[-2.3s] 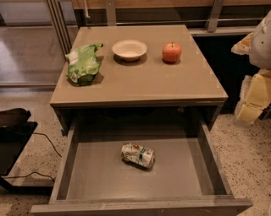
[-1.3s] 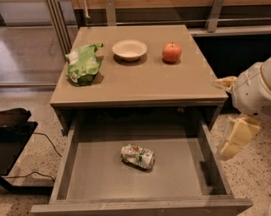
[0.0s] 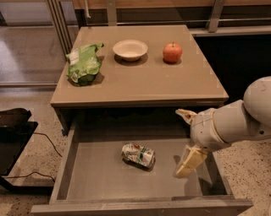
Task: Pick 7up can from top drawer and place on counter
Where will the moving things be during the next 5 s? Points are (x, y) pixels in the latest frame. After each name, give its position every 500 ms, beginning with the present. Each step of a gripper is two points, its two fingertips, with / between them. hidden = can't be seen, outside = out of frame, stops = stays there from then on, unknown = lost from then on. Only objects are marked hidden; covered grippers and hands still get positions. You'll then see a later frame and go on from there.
crumpled 7up can: (138, 155) (137, 156) (137, 158) (136, 159) (136, 159) (136, 159) (135, 159) (135, 158) (139, 154) (143, 144) (149, 127)
robot gripper with yellow fingers: (176, 111)/(176, 175) (162, 124)/(160, 184) (153, 132)/(147, 189) (149, 130)/(137, 184) (145, 133)/(131, 185) (142, 139)/(128, 184) (138, 147)/(129, 172) (137, 148)/(129, 170) (141, 143)/(134, 165) (144, 133)/(140, 157) (149, 113)/(145, 140)

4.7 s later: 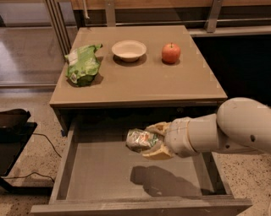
crumpled 7up can: (144, 141) (150, 116) (151, 83) (139, 60) (141, 59) (153, 53) (163, 50) (158, 61) (156, 66) (155, 69) (155, 70)
robot gripper with yellow fingers: (145, 129)/(142, 154) (150, 102)/(146, 129) (152, 67)/(147, 96) (140, 47)/(137, 72) (142, 46)/(139, 70) (155, 41)/(150, 64) (166, 38)/(159, 59) (159, 49)/(155, 69) (156, 55)/(153, 74) (155, 58)/(152, 77) (155, 59)/(152, 78)

